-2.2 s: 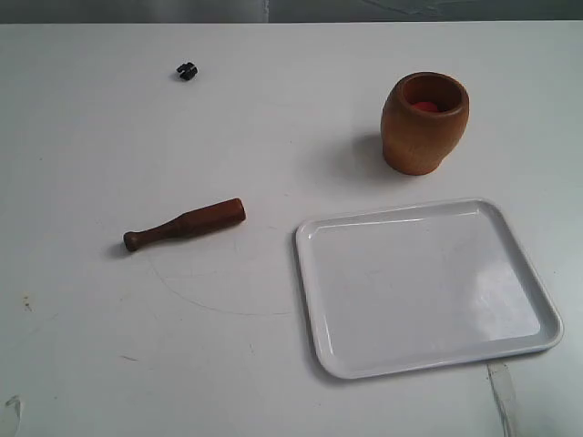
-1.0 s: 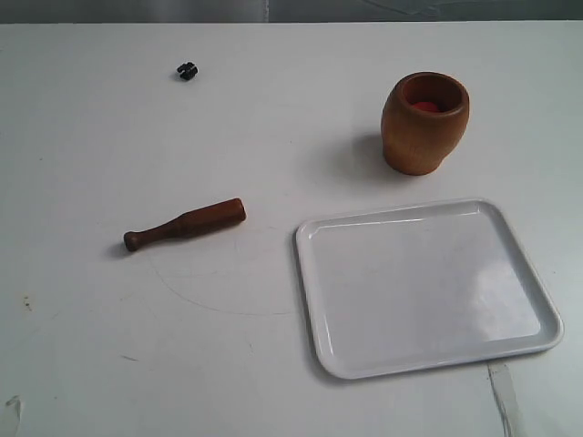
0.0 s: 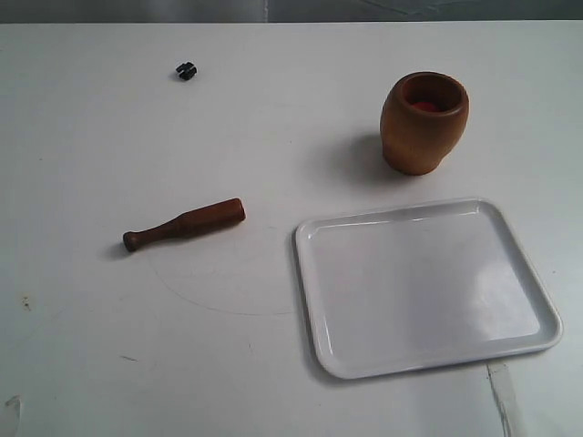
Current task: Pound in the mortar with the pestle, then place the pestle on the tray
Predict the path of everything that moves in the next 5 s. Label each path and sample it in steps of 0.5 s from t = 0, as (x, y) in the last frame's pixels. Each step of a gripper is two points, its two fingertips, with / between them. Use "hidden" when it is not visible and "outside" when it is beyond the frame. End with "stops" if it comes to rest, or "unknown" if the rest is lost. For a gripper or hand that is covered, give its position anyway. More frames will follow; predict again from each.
brown wooden pestle: (188, 223) (188, 223) (188, 223) (188, 223) (188, 223) (188, 223) (186, 223) (190, 209) (226, 137) (262, 66) (362, 13)
robot's right gripper: outside (452, 35)/(452, 35) (210, 212)/(210, 212) (146, 230)/(143, 205) (160, 247)/(156, 204) (158, 243)/(157, 215) (161, 247)/(160, 221) (133, 225)/(132, 206) (155, 11)/outside outside outside

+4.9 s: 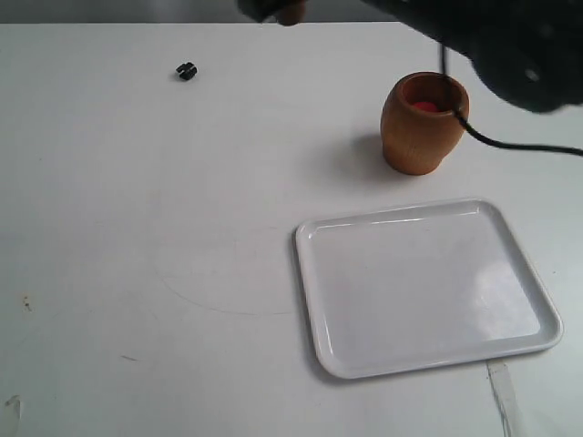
brown wooden pestle: (291, 9) (437, 51) (441, 56) (438, 58) (435, 68) (439, 55) (444, 42) (444, 45) (442, 22) hidden hidden
robot's right gripper: outside (451, 5)/(473, 1) (427, 47)/(447, 41) outside (432, 25)/(453, 18) outside outside (437, 7)/(459, 0) outside outside (421, 8)/(441, 1)

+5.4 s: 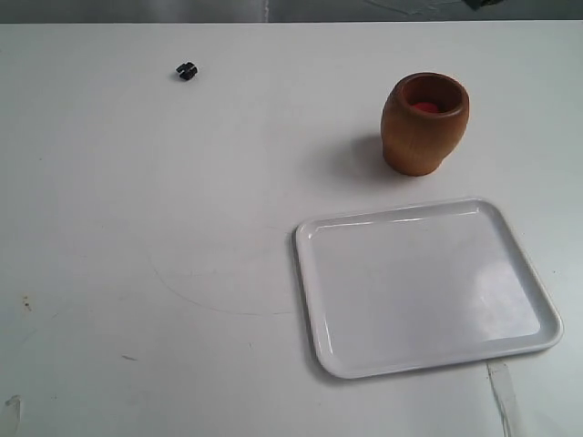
brown wooden pestle: hidden hidden (426, 264) (420, 277) (407, 287) (401, 291) stops
robot's right gripper: outside (413, 84)/(431, 70) (377, 235)/(390, 227) (385, 251)/(410, 238) (397, 172)/(399, 170) outside outside outside outside outside outside

